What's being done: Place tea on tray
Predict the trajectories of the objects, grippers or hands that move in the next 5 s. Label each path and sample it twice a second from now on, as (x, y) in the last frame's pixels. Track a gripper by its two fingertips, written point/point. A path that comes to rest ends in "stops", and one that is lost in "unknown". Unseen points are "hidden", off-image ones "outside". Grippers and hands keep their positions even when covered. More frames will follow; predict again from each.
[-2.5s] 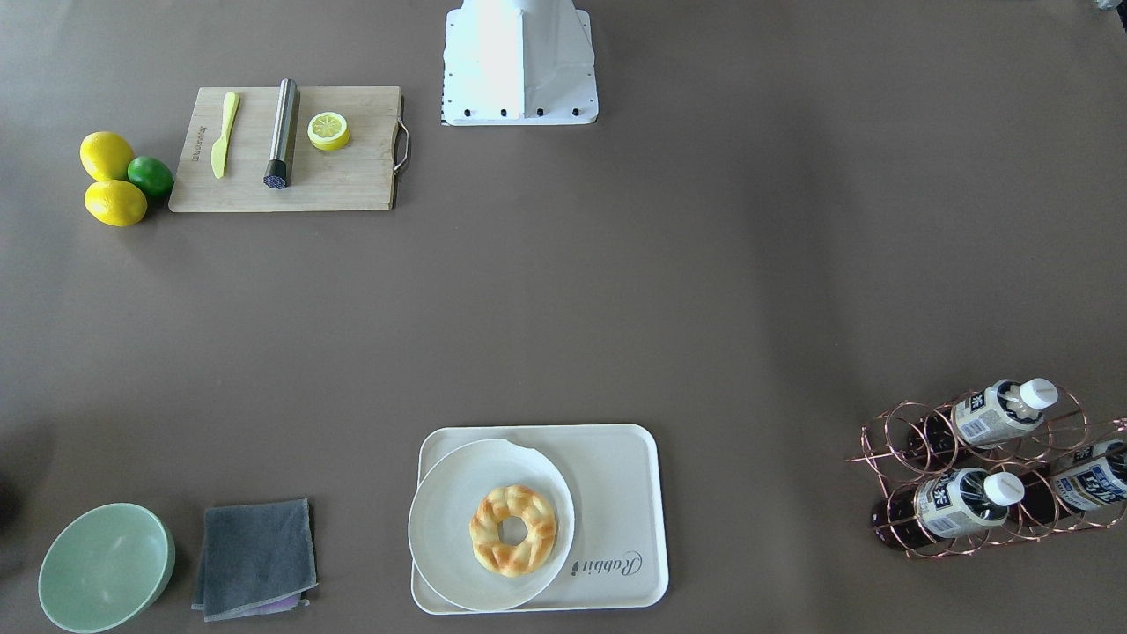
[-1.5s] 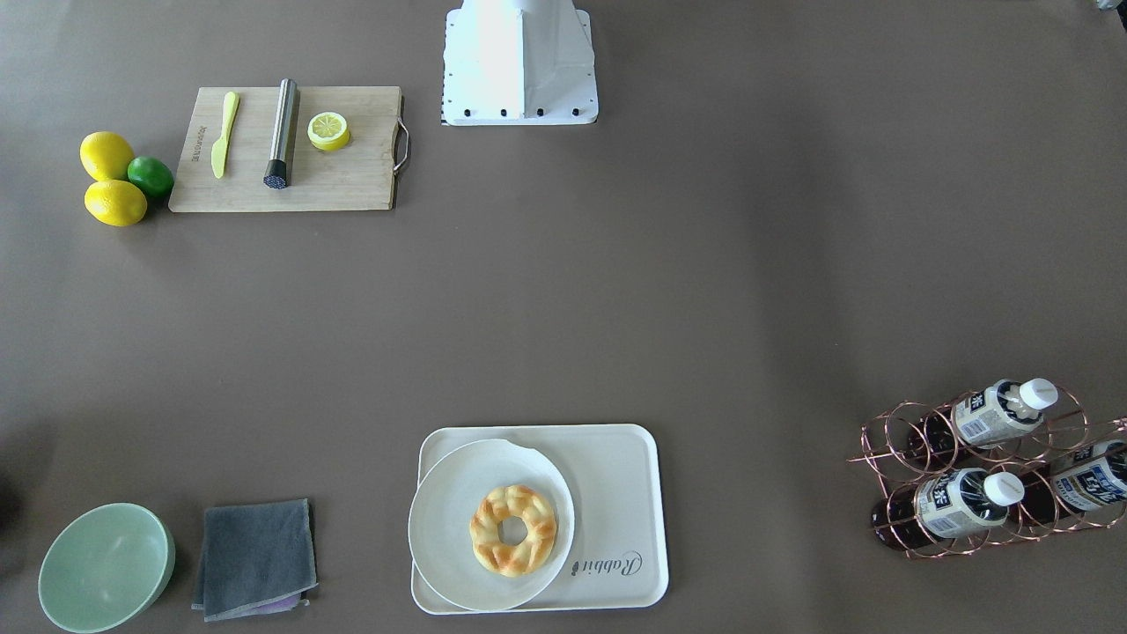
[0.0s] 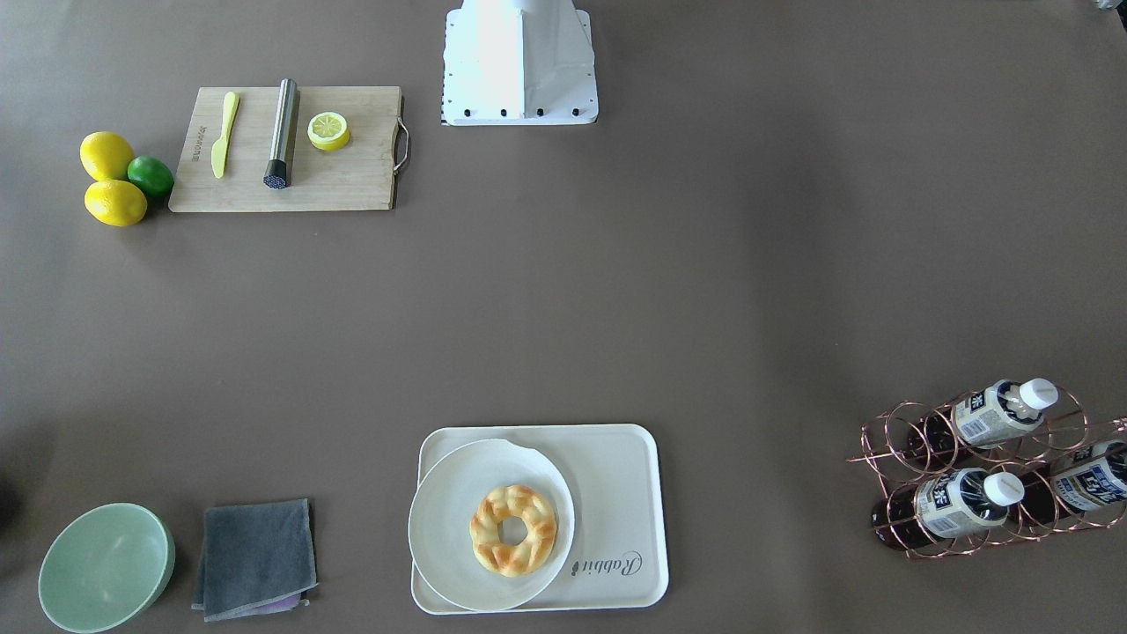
robot's left gripper: outside outside outside/(1082, 254) (1114, 301)/(1036, 284) (1088, 324)/(1005, 314) (1048, 365)/(968, 355) (1060, 375)/(980, 367) (1070, 383)/(992, 377) (1085, 387)/(1005, 381) stops

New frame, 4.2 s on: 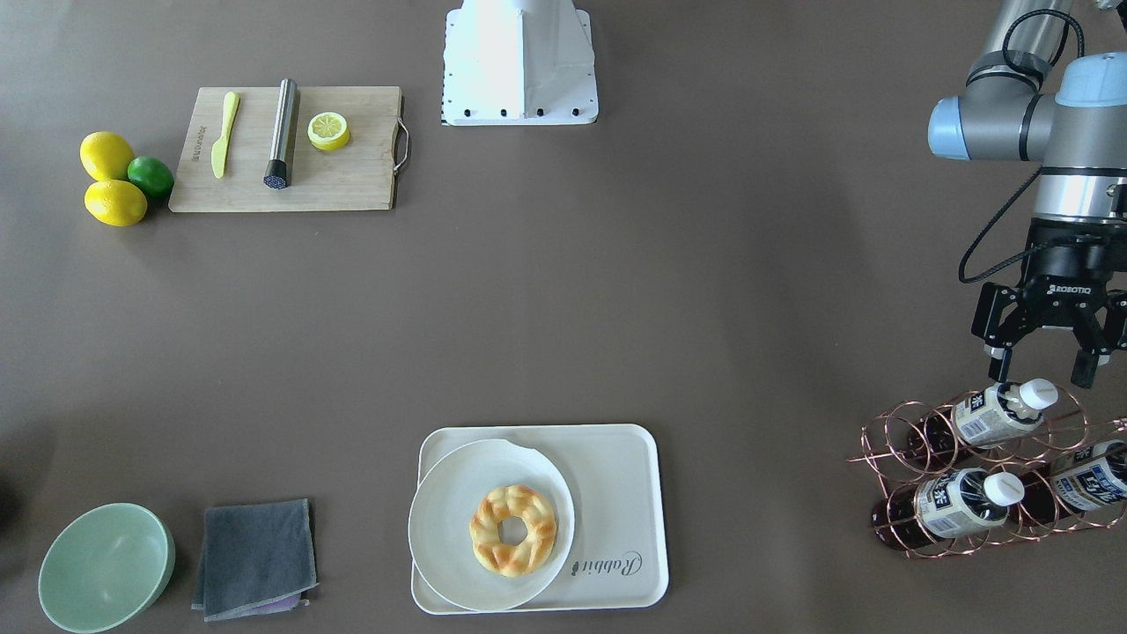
tea bottle with white cap: (977, 421) (977, 421) (977, 421) (978, 421) (981, 422) (983, 422) (1000, 408) (1037, 375) (1065, 342) (903, 303) (749, 277)
robot's left gripper: (1086, 389)/(1007, 383) (1084, 391)/(1007, 385) (1082, 392)/(1006, 385) (1082, 397)/(1006, 391) (1058, 404)/(1023, 401) (1065, 404)/(1035, 402) (1100, 396)/(1069, 393) outside outside (958, 253)/(925, 238) (635, 216)/(610, 201)

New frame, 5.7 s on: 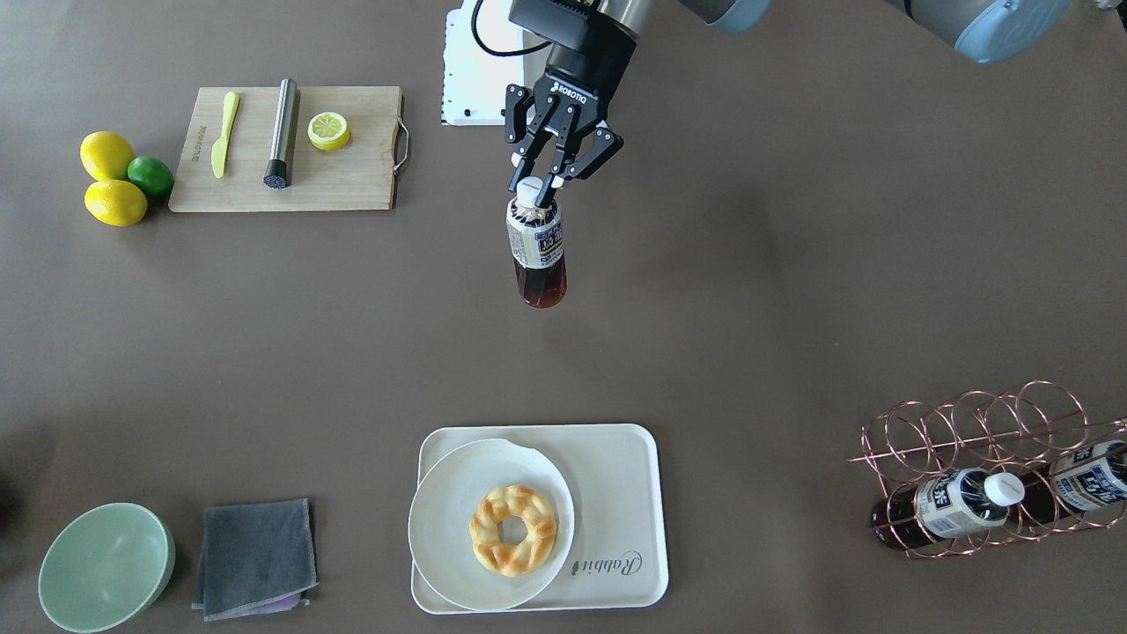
tea bottle with white cap: (537, 248) (533, 268) (529, 288) stops
robot's left gripper: (539, 204)/(517, 192) (546, 242)/(524, 228) (535, 263)/(514, 248) (536, 265)/(516, 250) (539, 266)/(519, 250) (559, 269)/(510, 230) (618, 288)/(561, 240) (899, 316)/(831, 269) outside/(1107, 260) outside outside

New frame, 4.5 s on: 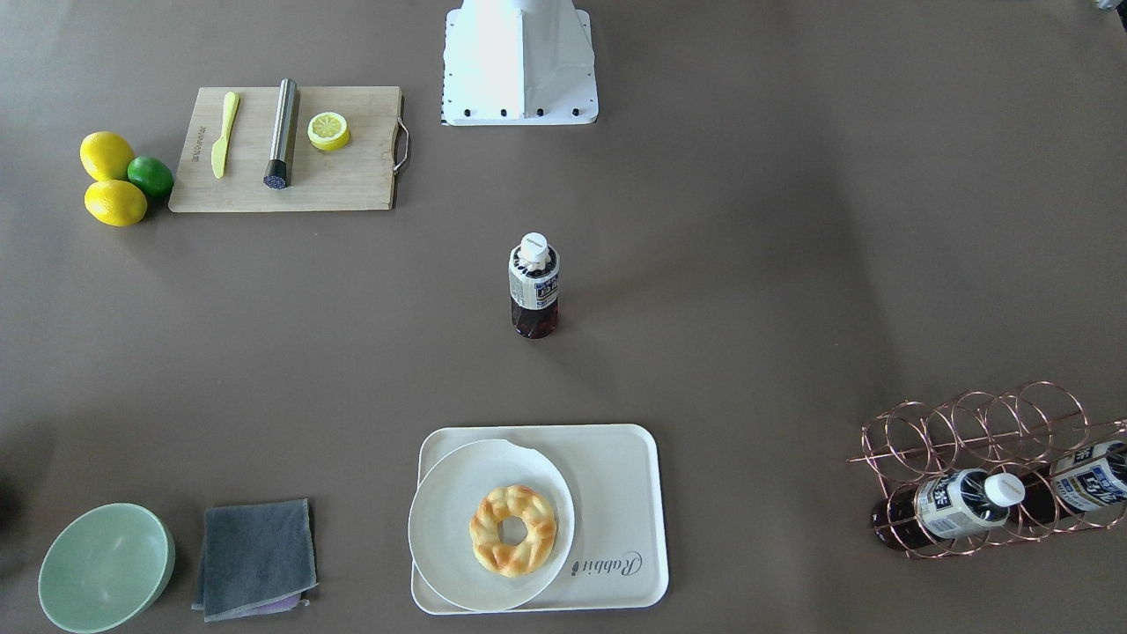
robot's right gripper: outside outside outside outside outside (188, 275)/(104, 305) (418, 205)/(348, 254) (522, 171)/(459, 216) (570, 162)/(510, 202) (567, 199)/(501, 232) (560, 221)/(492, 251)

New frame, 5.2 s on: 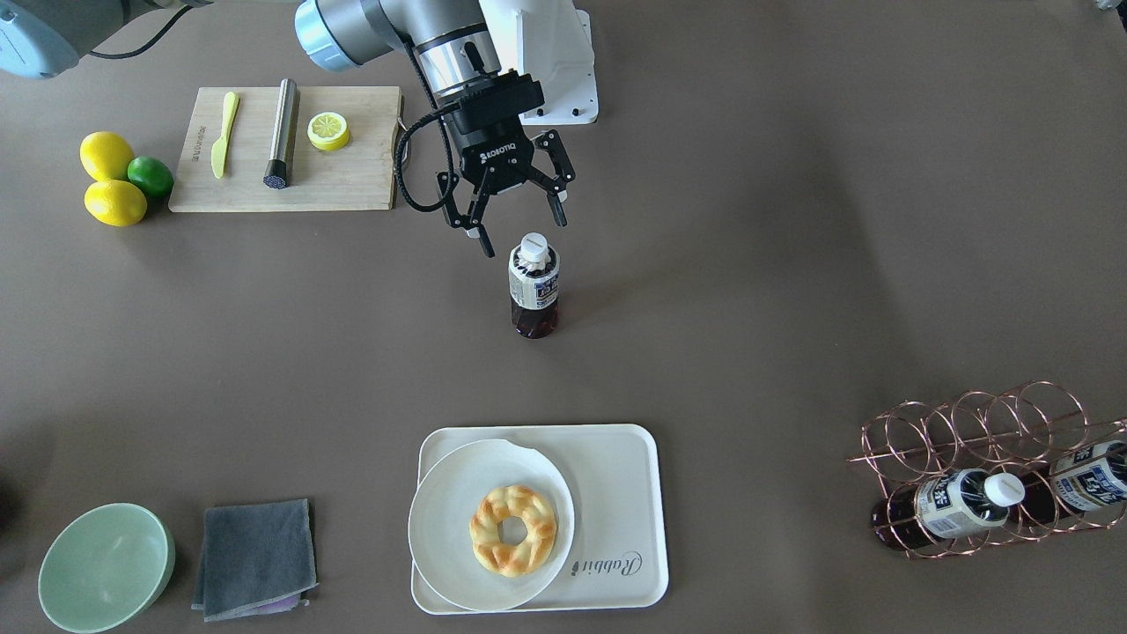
tea bottle with white cap: (534, 289) (534, 289) (534, 289) (534, 289) (534, 289) (536, 287) (560, 305) (592, 331) (610, 374) (616, 429) (623, 485)
robot's right gripper: (563, 228)/(496, 257) (566, 236)/(507, 262) (566, 234)/(508, 261) (566, 233)/(509, 259) (565, 237)/(512, 261) (554, 246)/(530, 257) (556, 240)/(531, 252) (596, 262)/(566, 273) (681, 382)/(648, 391) (676, 474)/(644, 482) (663, 496)/(632, 505)

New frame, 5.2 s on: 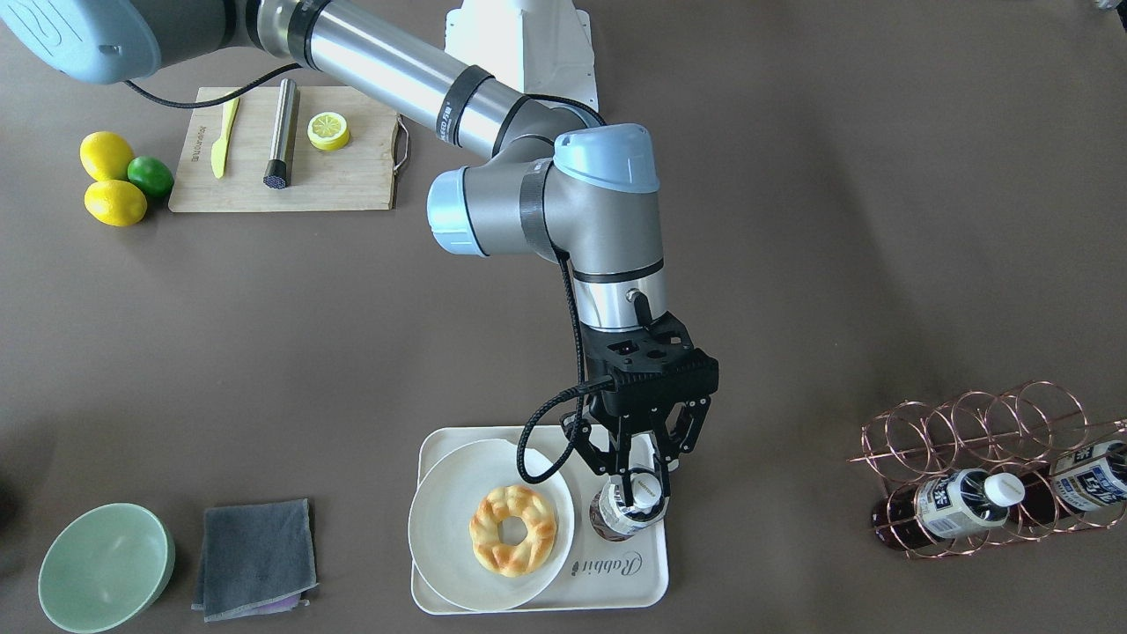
robot's right gripper: (663, 497)/(632, 505) (664, 491)/(633, 500) (665, 490)/(634, 498) (696, 472)/(610, 496) (704, 432)/(612, 464) (511, 332)/(416, 355) (219, 317)/(123, 317) outside outside outside outside

